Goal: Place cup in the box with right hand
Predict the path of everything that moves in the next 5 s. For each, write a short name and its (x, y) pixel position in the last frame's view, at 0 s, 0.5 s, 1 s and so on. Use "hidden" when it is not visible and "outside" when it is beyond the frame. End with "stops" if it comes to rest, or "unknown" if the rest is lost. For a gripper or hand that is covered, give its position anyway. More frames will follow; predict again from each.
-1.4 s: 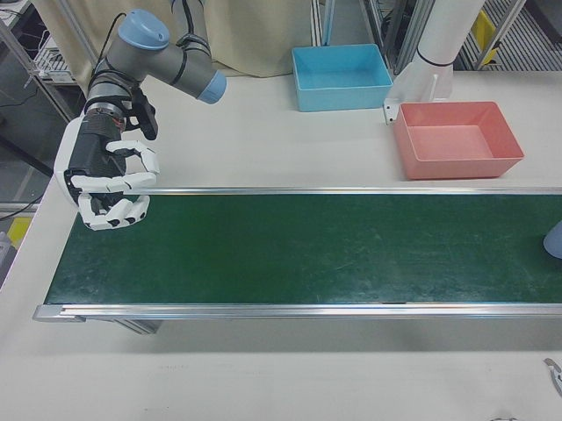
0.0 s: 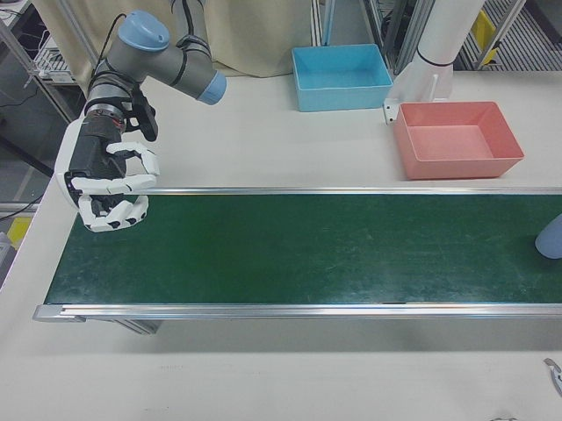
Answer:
blue plastic cup: (560, 234) (560, 233) (560, 233) (560, 232) (559, 232) (557, 232) (554, 232) (551, 232) (549, 232) (546, 232) (543, 232)

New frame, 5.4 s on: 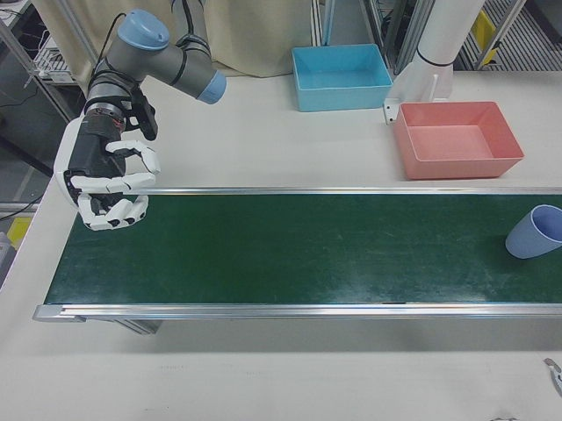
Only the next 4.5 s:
blue plastic cup: (540, 232) (537, 232) (535, 232) (531, 232) (528, 232) (526, 232) (524, 232) (520, 232) (517, 232) (515, 232)

